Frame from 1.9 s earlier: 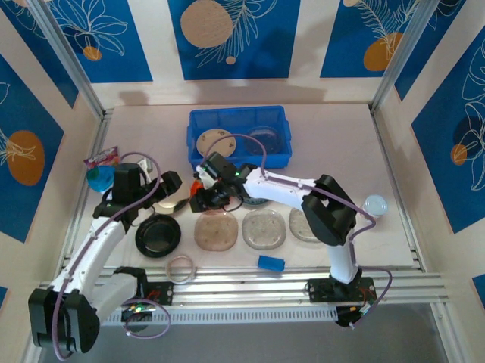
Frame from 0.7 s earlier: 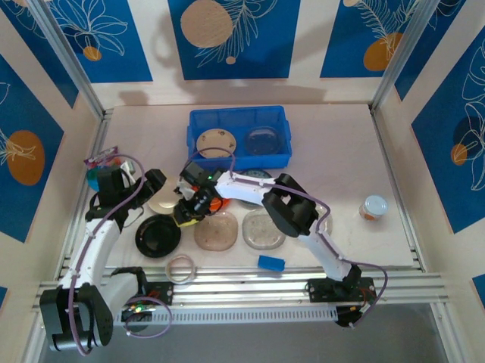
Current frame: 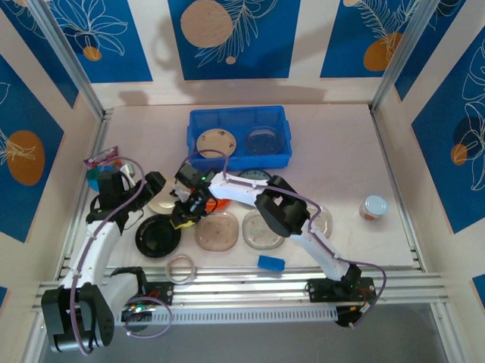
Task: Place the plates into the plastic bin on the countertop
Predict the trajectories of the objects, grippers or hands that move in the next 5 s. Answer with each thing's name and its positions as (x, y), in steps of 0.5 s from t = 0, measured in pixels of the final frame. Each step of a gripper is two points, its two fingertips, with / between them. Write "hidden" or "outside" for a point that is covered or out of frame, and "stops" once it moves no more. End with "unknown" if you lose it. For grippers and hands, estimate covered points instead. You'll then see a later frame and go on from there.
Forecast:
black plate: (158, 236) (158, 236) (161, 224) (169, 205) (197, 162) (226, 119) (222, 129) (219, 139) (217, 143) stops
robot's left gripper: (150, 191)/(162, 179) (150, 191)/(163, 179) (148, 188)/(162, 176) (143, 167)/(156, 155) (167, 148)/(182, 140) (176, 146)/(191, 139) (178, 150)/(192, 144) (177, 153)/(192, 146) (178, 155)/(192, 148) (176, 156)/(192, 148) (171, 159)/(189, 151)
robot's right gripper: (176, 228)/(182, 227) (178, 228)/(180, 228) (182, 226)/(182, 226) (190, 198)/(190, 198) (218, 147)/(219, 147) (245, 123)/(245, 123) (240, 140)/(240, 140) (237, 143)/(237, 143) (232, 144)/(237, 146) (231, 145)/(240, 148) (231, 128)/(245, 130)

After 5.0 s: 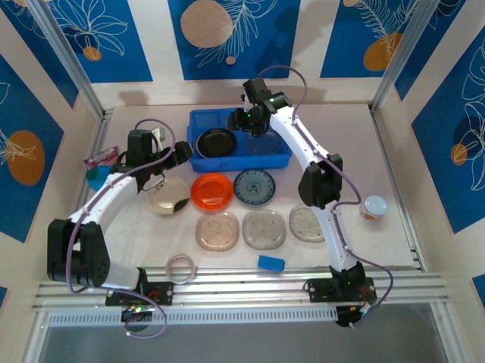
cream plate with dark patch: (169, 195) (169, 195) (169, 195) (169, 195) (169, 195) (169, 194) (170, 192) (170, 193) (170, 191) (171, 189) (159, 179)
robot's left gripper: (171, 159)/(189, 150) (161, 177)/(180, 168) (153, 197)/(168, 188) (151, 211)/(161, 204) (153, 212)/(161, 206) (155, 211)/(161, 204) (156, 210)/(162, 204) (154, 211)/(163, 203) (157, 209)/(163, 203) (158, 205)/(159, 204) (145, 197)/(146, 196)
robot's right gripper: (231, 128)/(245, 130) (219, 156)/(232, 155) (218, 173)/(229, 172) (217, 180)/(228, 179) stops

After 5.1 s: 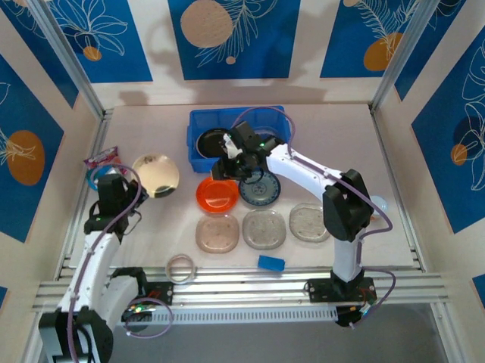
cream plate with dark patch: (155, 175) (177, 159) (208, 156) (211, 155) (213, 133) (221, 129) (218, 132) (216, 136) (214, 139) (214, 142) (216, 143)
robot's left gripper: (139, 189)/(140, 189) (158, 171)/(158, 171) (187, 163)/(188, 163) (190, 162)/(191, 162) (179, 160)/(198, 152) (176, 159)/(196, 151) (178, 159)/(197, 151) (181, 160)/(200, 153) (183, 163)/(202, 155) (185, 164)/(204, 157) (187, 165)/(207, 158)
robot's right gripper: (216, 177)/(226, 177) (217, 161)/(231, 159) (226, 148)/(236, 147) (230, 151)/(230, 151) (233, 129)/(233, 130) (237, 128)/(238, 129) (234, 135)/(235, 135) (232, 135)/(233, 136) (228, 140)/(229, 140) (226, 138)/(232, 140) (230, 140)/(237, 143)

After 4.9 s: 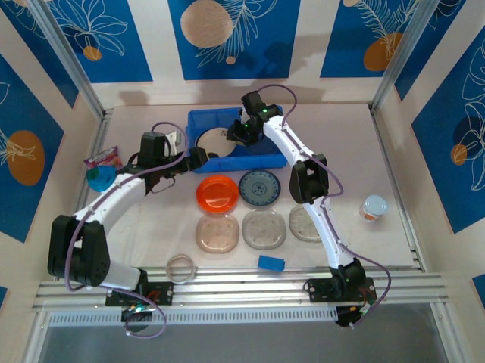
robot's left gripper: (186, 164)/(206, 157) (187, 165)/(207, 158) (190, 167)/(210, 160) (213, 170)/(233, 168) (261, 186)/(274, 190) (284, 202)/(295, 207) (287, 204)/(298, 209) (288, 210)/(296, 214) (292, 211)/(297, 213) (296, 211)/(297, 211) (303, 205)/(303, 205)
robot's right gripper: (229, 140)/(237, 143) (229, 144)/(238, 145) (229, 146)/(238, 147) (252, 123)/(264, 125) (299, 150)/(310, 155) (316, 154)/(326, 161) (313, 157)/(323, 164) (315, 162)/(324, 170) (316, 163)/(325, 171) (318, 162)/(327, 169) (326, 148)/(336, 156)

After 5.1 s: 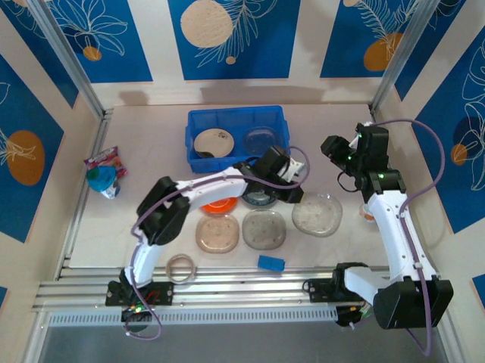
clear square plate: (317, 214) (274, 181) (255, 167) (252, 164) (248, 162) (250, 152) (253, 140) (256, 133) (258, 133) (259, 136) (260, 140)
robot's left gripper: (301, 199)/(302, 199) (248, 167)/(249, 167) (230, 155)/(230, 155) (228, 160)/(229, 160) (222, 159)/(229, 159) (225, 159)/(226, 159) (230, 145)/(230, 145) (238, 130)/(238, 130) (242, 130)/(242, 130) (243, 135)/(244, 135) (241, 135)/(248, 133)
robot's right gripper: (327, 144)/(338, 152) (306, 140)/(320, 148) (271, 154)/(281, 157) (266, 155)/(272, 156) (268, 155)/(268, 155) (267, 152)/(268, 152) (274, 130)/(286, 135) (285, 123)/(296, 128) stops

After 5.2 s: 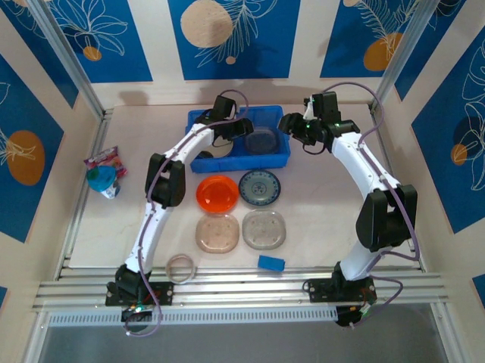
clear square plate: (264, 229) (264, 229) (264, 229) (264, 229) (264, 229) (263, 229) (262, 227) (266, 222) (271, 212) (267, 197) (264, 192)
robot's left gripper: (241, 134)/(250, 130) (242, 125)/(254, 122) (240, 158)/(253, 158) (238, 177)/(251, 177) (240, 184)/(253, 184) (242, 190)/(255, 190) (241, 194)/(253, 194) (240, 193)/(253, 194) (241, 193)/(253, 193) (246, 192)/(252, 192) (247, 191)/(248, 191)
robot's right gripper: (282, 127)/(293, 132) (285, 158)/(295, 161) (280, 206)/(289, 208) (284, 228)/(291, 230) (285, 225)/(291, 228) (283, 227)/(289, 229) (282, 229)/(284, 229) (287, 228)/(287, 228) (295, 217)/(295, 217) (289, 202)/(289, 202) (284, 196)/(290, 199)

